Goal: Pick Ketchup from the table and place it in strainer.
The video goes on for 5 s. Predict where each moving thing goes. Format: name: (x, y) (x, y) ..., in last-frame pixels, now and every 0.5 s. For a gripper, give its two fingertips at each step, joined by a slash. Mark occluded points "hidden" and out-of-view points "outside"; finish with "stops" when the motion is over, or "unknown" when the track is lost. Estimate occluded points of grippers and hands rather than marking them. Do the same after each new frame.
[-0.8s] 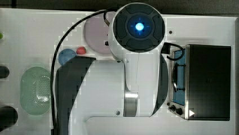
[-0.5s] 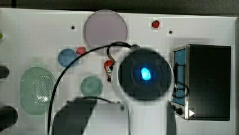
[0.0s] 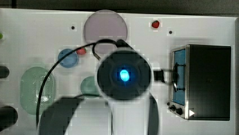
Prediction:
red ketchup bottle: hidden hidden hidden hidden (114, 77) (113, 74) (101, 67) (75, 71) (51, 82) (40, 89) (42, 89)
gripper: (130, 88)/(111, 70) (124, 77)/(106, 71) (124, 75)/(106, 76) (121, 75)/(105, 77) (120, 80)/(108, 81) (119, 78)/(108, 80) (114, 71)/(100, 73) (82, 72)/(66, 74) (51, 91)/(36, 91) (40, 95)/(23, 92) (45, 95)/(27, 91)

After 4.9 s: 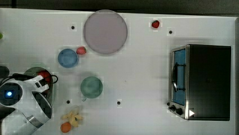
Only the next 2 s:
gripper: (44, 95)/(26, 91) (59, 93)/(40, 88) (100, 81)/(82, 67) (147, 92)/(134, 70) (136, 92)/(121, 69)

